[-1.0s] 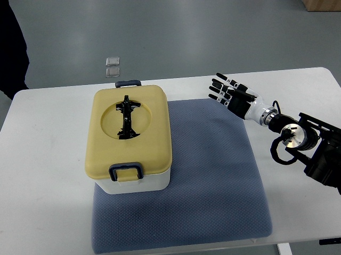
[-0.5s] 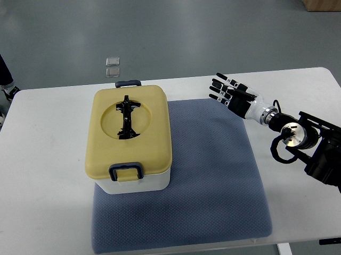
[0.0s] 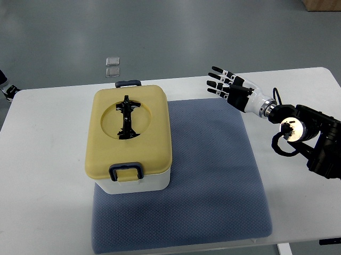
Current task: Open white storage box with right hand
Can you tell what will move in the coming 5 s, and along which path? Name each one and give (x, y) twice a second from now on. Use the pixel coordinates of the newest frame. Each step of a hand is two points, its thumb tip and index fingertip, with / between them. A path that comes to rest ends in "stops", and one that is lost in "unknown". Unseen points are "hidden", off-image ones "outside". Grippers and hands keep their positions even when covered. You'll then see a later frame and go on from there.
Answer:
yellow box lid with black handle: (129, 131) (129, 131) (129, 131) (129, 131) (129, 131) (129, 131) (128, 131) (127, 131) (111, 133) (145, 59) (172, 88)
white and black robot hand: (222, 89)/(213, 68) (184, 69)/(185, 37) (165, 91)/(140, 65) (146, 114)/(94, 93) (145, 121)/(89, 109) (143, 123)/(91, 114) (138, 120)/(102, 118) (132, 116)/(117, 123) (122, 109)/(103, 114) (167, 31)/(149, 27) (190, 65)/(175, 62)

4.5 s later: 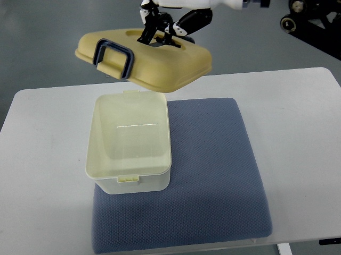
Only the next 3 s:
yellow box lid with black handle: (145, 58) (173, 88) (200, 117) (216, 137) (214, 141) stops
white and black robot hand: (167, 30)/(150, 26) (190, 65)/(175, 62) (214, 100)/(201, 99) (227, 119)/(211, 111) (225, 115)/(200, 88) (224, 105)/(197, 70) (225, 84)/(208, 61)

